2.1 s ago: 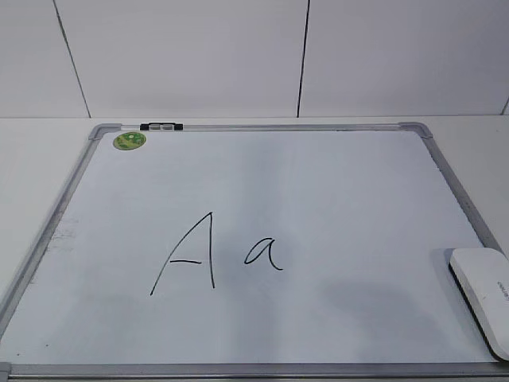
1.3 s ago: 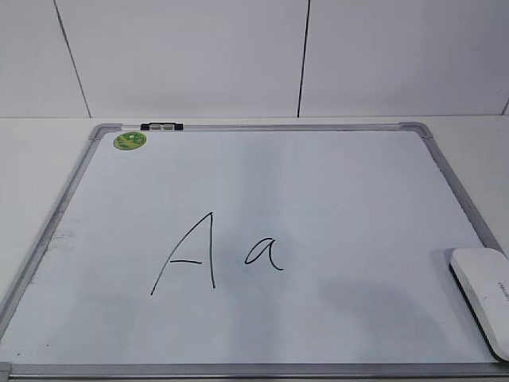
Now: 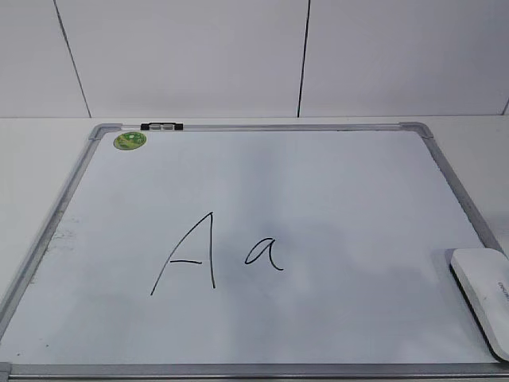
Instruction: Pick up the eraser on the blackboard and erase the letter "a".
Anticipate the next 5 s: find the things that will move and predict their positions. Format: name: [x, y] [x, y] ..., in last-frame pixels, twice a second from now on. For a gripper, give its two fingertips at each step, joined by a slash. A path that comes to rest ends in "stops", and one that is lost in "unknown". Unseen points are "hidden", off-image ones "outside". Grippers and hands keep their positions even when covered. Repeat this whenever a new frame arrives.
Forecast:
robot's right gripper: outside outside outside outside outside outside outside [488, 305]/outside [481, 308]/outside [474, 310]/outside [472, 305]/outside

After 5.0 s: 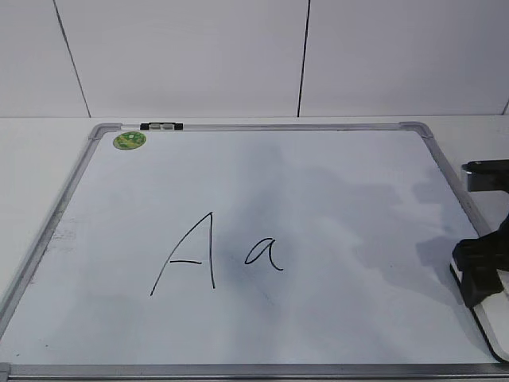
white whiteboard eraser: [495, 301] [495, 301] [495, 301] [495, 301] [495, 297] [488, 251] [457, 259] [455, 265] [454, 262] [448, 261] [445, 261]
robot's right gripper: [472, 305]/outside [469, 310]/outside [474, 310]/outside [476, 310]/outside [476, 305]/outside [462, 253]/outside [414, 256]/[461, 244] [431, 267]/[479, 247] [421, 259]/[467, 240] [417, 259]/[463, 242] [414, 261]/[461, 244]

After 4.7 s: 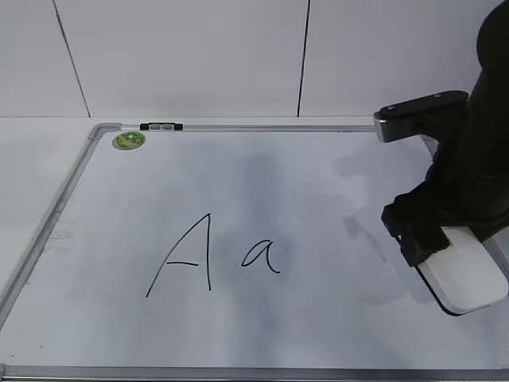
white whiteboard eraser: [446, 260] [445, 262] [444, 263] [444, 262] [444, 262] [441, 261] [391, 232] [341, 220] [311, 232] [309, 241] [294, 250]
robot's left gripper: outside outside/[20, 185] [32, 220]/[51, 217] [46, 226]/[64, 224] [49, 238]/[66, 235] [59, 236]/[61, 236] [61, 236]/[63, 235] stops
robot's right gripper: [415, 260]/[462, 243] [414, 261]/[461, 244] [413, 261]/[459, 244] [413, 261]/[459, 244] [412, 261]/[458, 244] [412, 261]/[458, 243] [374, 234]/[417, 217] [302, 221]/[338, 204] [290, 245]/[324, 227] [287, 248]/[320, 230] [271, 257]/[303, 236]

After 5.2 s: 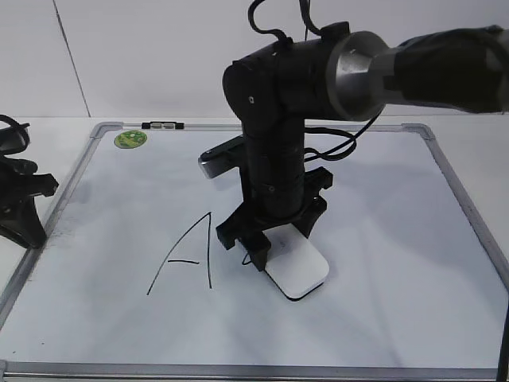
white whiteboard eraser: [285, 255] [265, 272] [278, 260] [299, 230] [335, 161] [398, 121] [465, 136] [479, 172] [465, 199] [457, 214] [456, 216]
robot's right gripper: [259, 266]/[292, 243] [238, 284]/[271, 256] [255, 267]/[289, 244] [277, 250]/[310, 228] [300, 148]/[341, 130] [382, 106]/[429, 93] [443, 124]/[490, 119] [445, 182]/[489, 180] [437, 205]/[479, 203] [434, 216]/[476, 214] [434, 216]/[476, 214]

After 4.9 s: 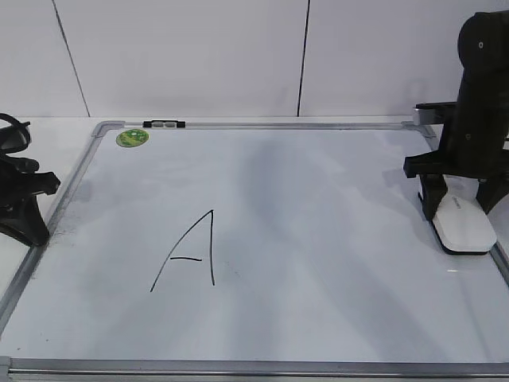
robot's left gripper: [66, 232]/[67, 231] [66, 232]/[68, 231] [63, 233]/[70, 231] [47, 213]/[72, 209] [27, 147]/[53, 144] outside/[8, 83] outside outside stops
robot's right gripper: [434, 216]/[476, 214] [431, 217]/[479, 212] [430, 217]/[481, 212] [424, 194]/[475, 190] [427, 145]/[482, 144] [488, 81]/outside outside outside stops

